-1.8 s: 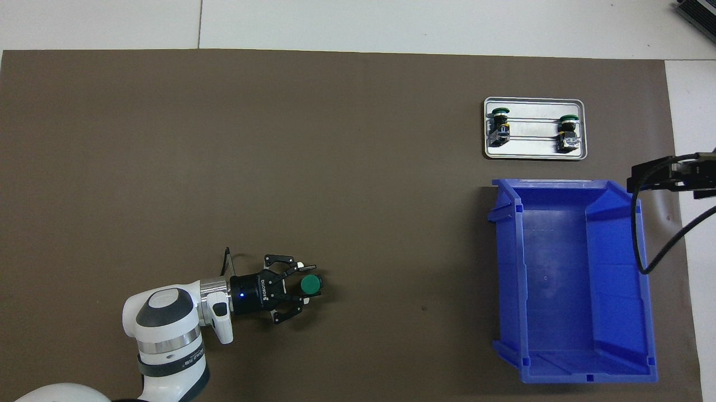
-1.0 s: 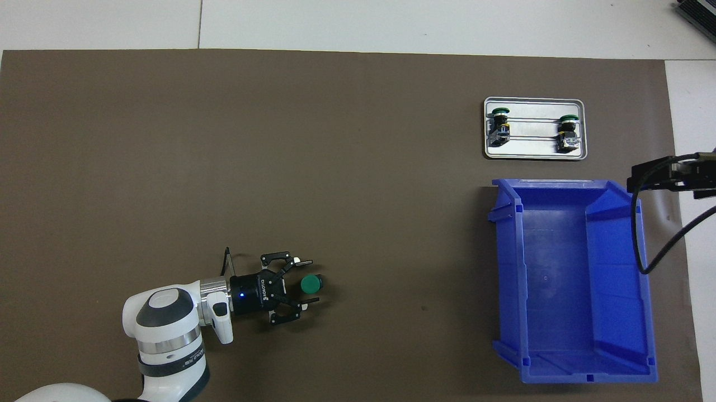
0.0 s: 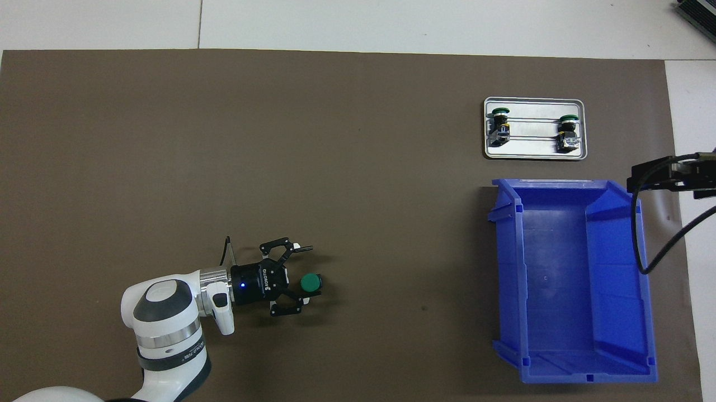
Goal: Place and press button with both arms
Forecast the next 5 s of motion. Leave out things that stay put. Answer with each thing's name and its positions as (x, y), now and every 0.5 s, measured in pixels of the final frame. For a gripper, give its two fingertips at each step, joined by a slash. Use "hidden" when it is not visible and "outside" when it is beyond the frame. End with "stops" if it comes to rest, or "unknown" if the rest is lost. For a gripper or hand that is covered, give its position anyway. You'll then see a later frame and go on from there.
robot's left gripper: (319, 288)/(312, 247) (322, 281)/(314, 238) (329, 257)/(316, 212) (342, 241)/(323, 198) (346, 243)/(324, 203) (338, 241)/(311, 204) (321, 260)/(289, 227) (310, 267)/(271, 241) (317, 265)/(279, 256) (305, 274)/(304, 274) (306, 270)/(305, 270)

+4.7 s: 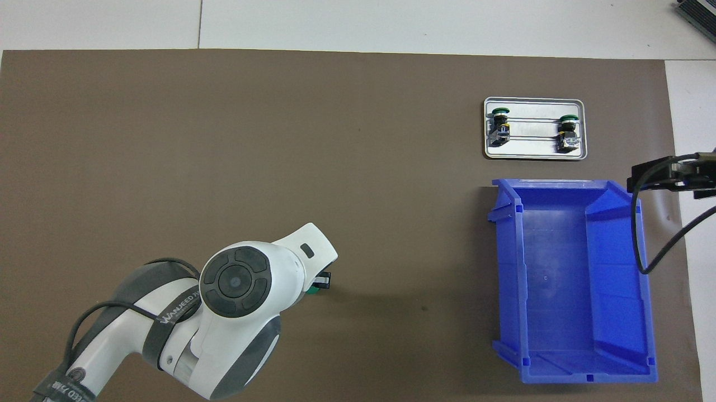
robot's left gripper: (303, 274)/(303, 274) (306, 269)/(306, 269) (306, 272)/(306, 272) (309, 278)/(309, 278) (311, 280)/(310, 280) (311, 280)/(311, 280) (316, 262)/(316, 262) (225, 191)/(220, 191) (102, 179)/(54, 173) (97, 176)/(30, 168) (110, 175)/(48, 170)

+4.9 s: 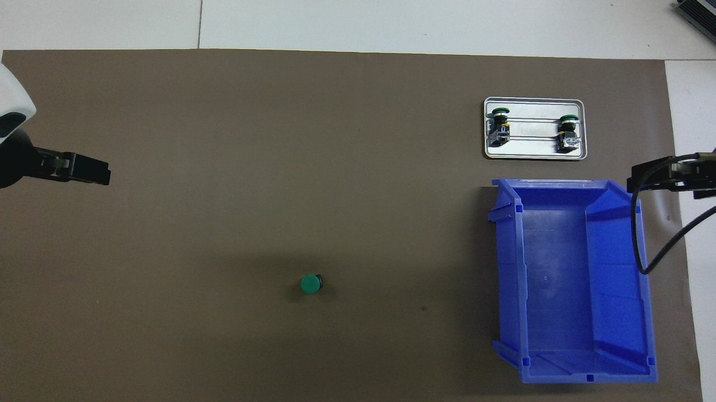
green push button: (311, 285) (311, 285) hidden hidden hidden hidden hidden hidden hidden hidden (568, 194)
robot's left gripper: (102, 176)/(38, 169) (129, 175)/(73, 172) (123, 191)/(62, 188) (103, 187)/(42, 188) (111, 169)/(50, 170) stops
robot's right gripper: (696, 192)/(633, 186) (696, 192)/(633, 186) (630, 190)/(570, 189) (419, 237)/(368, 226) (337, 263)/(293, 253) (331, 287)/(290, 281) (331, 291)/(291, 287) (329, 285)/(300, 284) (329, 277)/(310, 275) (448, 220)/(424, 217) (585, 206)/(560, 206)

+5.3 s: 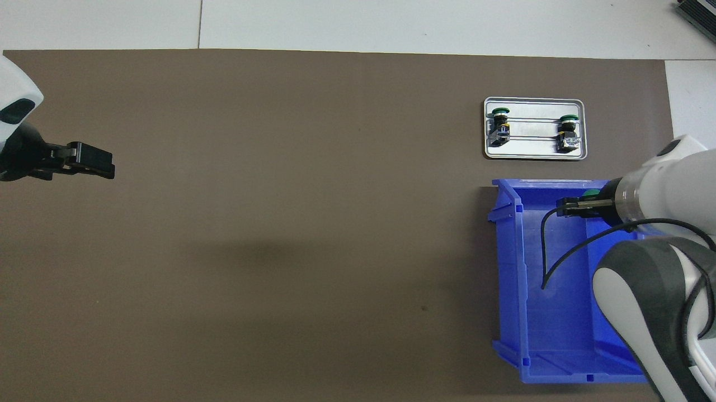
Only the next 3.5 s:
green push button: (588, 198) (578, 219) (561, 219) (557, 221) stops
robot's right gripper: (590, 216)/(567, 216) (577, 229)/(557, 227) (561, 226)/(543, 224) (568, 224)/(537, 222) (621, 196)/(574, 193) (704, 184)/(642, 181) (699, 180)/(637, 178) (697, 180)/(634, 180)

